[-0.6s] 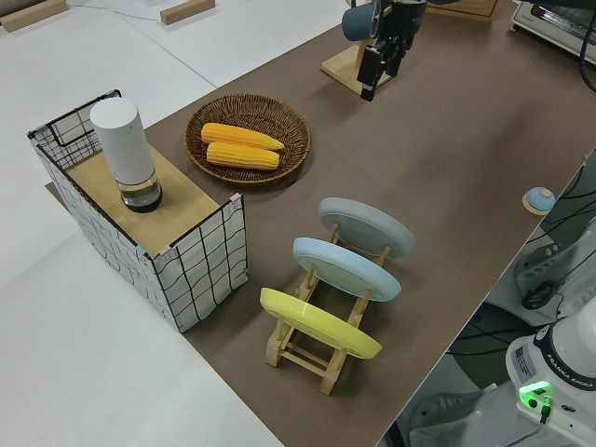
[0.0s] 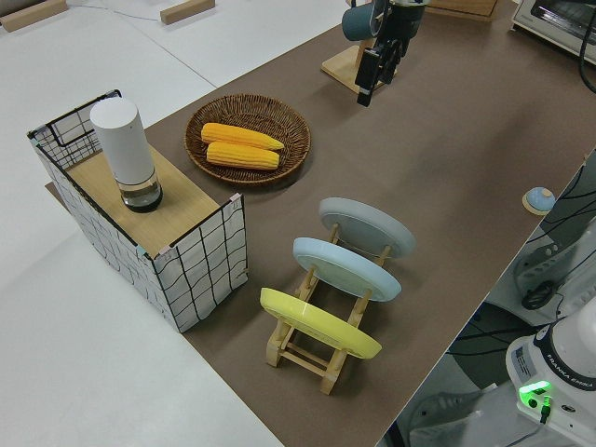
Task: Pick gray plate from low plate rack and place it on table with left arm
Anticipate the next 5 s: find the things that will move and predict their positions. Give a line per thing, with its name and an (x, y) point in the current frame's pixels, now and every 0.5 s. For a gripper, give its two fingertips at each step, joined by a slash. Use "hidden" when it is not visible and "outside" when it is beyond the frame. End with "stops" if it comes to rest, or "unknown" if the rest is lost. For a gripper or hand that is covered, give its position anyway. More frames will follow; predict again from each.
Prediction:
gray plate: (367, 228) (367, 228) (367, 228) (369, 225) (375, 211) (384, 189) (396, 172) (413, 163) (423, 162) (425, 172) (422, 180)
black robot gripper: (363, 103)/(386, 82) (351, 149)/(374, 130) (340, 195)/(362, 179) (346, 210)/(357, 202) (355, 203)/(359, 198) (363, 179)/(368, 174) (375, 163)/(380, 158) (391, 159)/(396, 154) (400, 160)/(408, 151) (398, 168)/(413, 150) (393, 169)/(413, 145)

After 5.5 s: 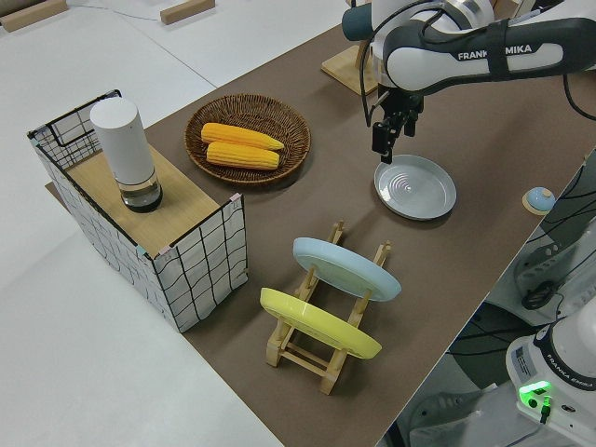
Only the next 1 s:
black robot gripper: (386, 162)/(410, 135) (373, 129)/(399, 104) (362, 100)/(389, 76)

